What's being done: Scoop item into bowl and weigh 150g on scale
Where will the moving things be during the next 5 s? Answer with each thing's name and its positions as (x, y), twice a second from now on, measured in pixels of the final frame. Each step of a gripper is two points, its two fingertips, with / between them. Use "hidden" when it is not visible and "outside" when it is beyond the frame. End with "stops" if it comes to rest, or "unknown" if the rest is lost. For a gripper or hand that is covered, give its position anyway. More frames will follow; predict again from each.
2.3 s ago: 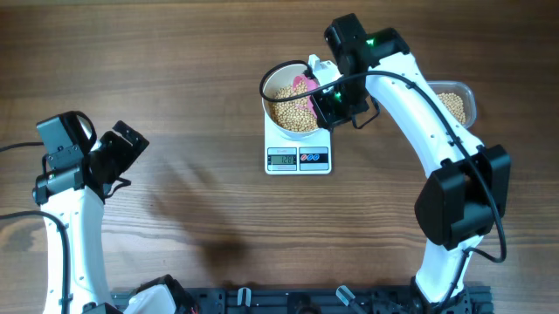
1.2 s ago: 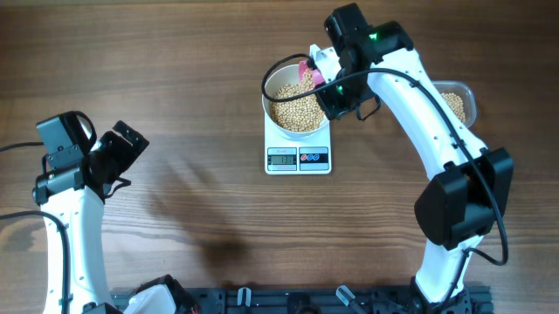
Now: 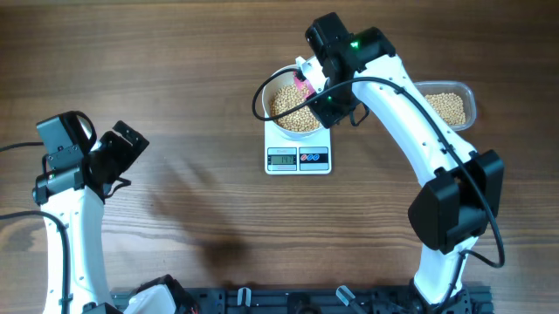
pink scoop: (307, 85) (307, 85) (309, 85) (306, 85) (335, 78) (386, 68) (436, 62) (473, 72) hidden hidden (400, 21)
robot's right gripper: (328, 116)/(328, 115) (327, 114)/(327, 114) (332, 112)/(332, 112) (323, 116)/(324, 116) (326, 110)/(326, 110) (357, 90)/(357, 90) (438, 99)/(438, 99) (472, 110)/(472, 110) (462, 110)/(462, 110) (453, 114)/(454, 114) (389, 57)/(389, 57)

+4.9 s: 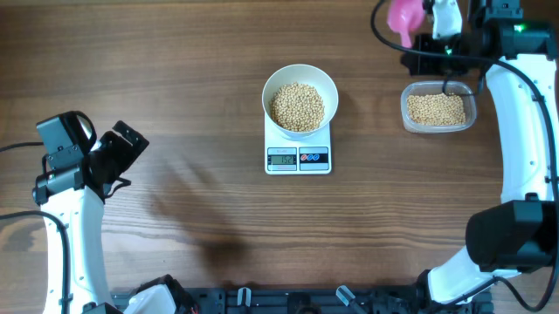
pink scoop: (406, 17) (376, 36) (346, 54) (316, 72) (314, 75) (314, 76) (314, 77) (314, 78) (314, 78) (314, 79) (312, 83)
robot's left gripper: (113, 169)/(140, 136) (113, 169)/(140, 136) (113, 169)/(140, 136) (113, 169)/(140, 136) (113, 169)/(140, 136) (113, 169)/(140, 136) (112, 165)/(139, 132) (192, 142)/(216, 131) (246, 169)/(273, 167) (233, 169)/(264, 167) (222, 173)/(256, 170)
robot's right gripper: (401, 59)/(401, 59) (336, 76)/(337, 75) (324, 96)/(325, 96) (336, 105)/(337, 104) (335, 106)/(336, 106) (334, 109)/(334, 108) (334, 108)/(334, 108) (334, 110)/(334, 110) (333, 110)/(333, 110) stops

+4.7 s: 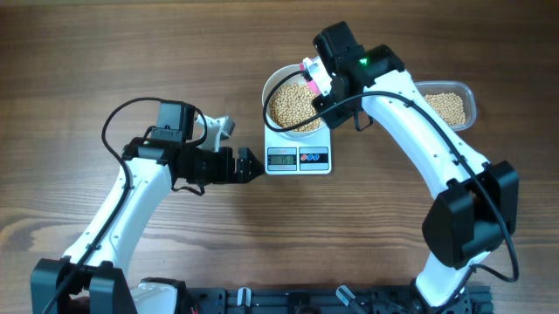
pink scoop: (314, 79) (311, 85) (310, 87) (310, 87) (310, 88) (310, 89) (309, 88) (306, 91) (302, 94) (299, 97) (297, 98)
robot's left gripper: (232, 173)/(264, 170) (222, 169)/(256, 167) (244, 162)/(271, 165) (238, 153)/(268, 157) (229, 152)/(261, 156) stops
robot's right gripper: (333, 111)/(334, 111) (330, 115)/(330, 115) (331, 118)/(331, 118) (330, 116)/(331, 116) (332, 123)/(332, 123) (329, 114)/(329, 114) (329, 117)/(329, 116) (327, 119)/(328, 119) (319, 124)/(319, 124) (321, 127)/(322, 127) (316, 125)/(316, 125)

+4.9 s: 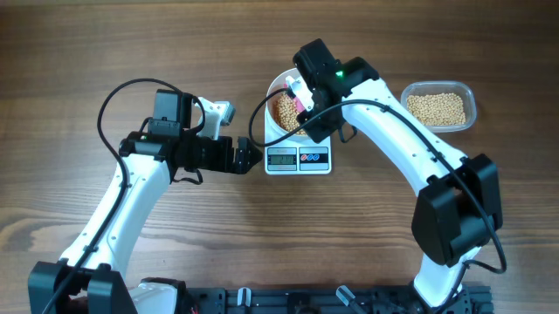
pink scoop: (299, 99) (290, 94) (288, 93) (285, 91) (294, 92) (306, 95) (319, 78) (331, 72) (330, 53) (318, 66) (315, 66)
robot's right gripper: (318, 126)/(318, 126) (310, 122)/(311, 122) (308, 121)/(308, 121) (307, 122)/(307, 122) (328, 130)/(329, 130) (342, 133)/(342, 133) (344, 115)/(344, 115) (346, 111)/(346, 111) (347, 93)/(348, 93) (342, 98)/(342, 98) (334, 100)/(334, 100)

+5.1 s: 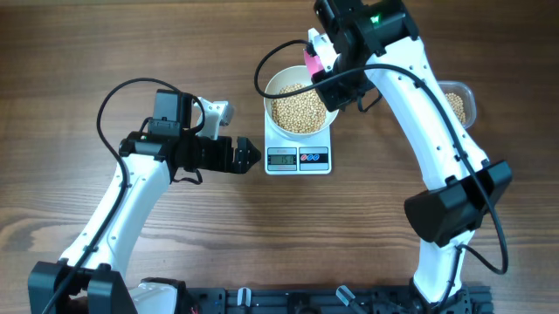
pink scoop: (315, 65) (315, 65) (312, 70) (302, 81) (303, 82) (304, 83) (304, 86) (303, 86) (305, 82) (307, 83) hidden
robot's right gripper: (334, 101)/(334, 100) (332, 95)/(332, 94) (332, 105)/(333, 104) (324, 114)/(325, 114) (325, 114)/(325, 114) (328, 117)/(328, 117) (327, 118)/(327, 118) (325, 119)/(326, 118) (325, 113)/(326, 113) stops

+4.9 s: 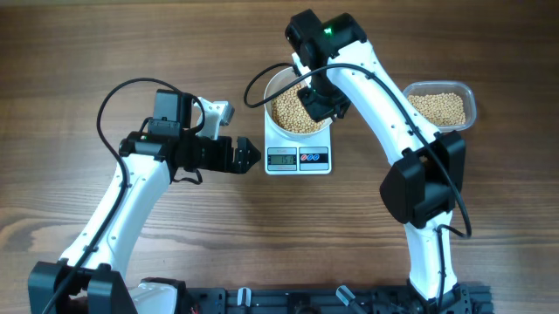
pink scoop: hidden hidden (307, 84) (306, 85) (300, 88) (300, 89) (303, 87) (306, 85) (301, 89) stops
robot's right gripper: (328, 114)/(328, 114) (328, 114)/(329, 114) (329, 115)/(329, 115) (327, 117)/(327, 117) (319, 122)/(320, 121) (322, 124)/(322, 123) (324, 120)/(325, 120) (327, 118)/(327, 118) (327, 118)/(327, 118) (318, 124)/(318, 124) (321, 122)/(321, 121)

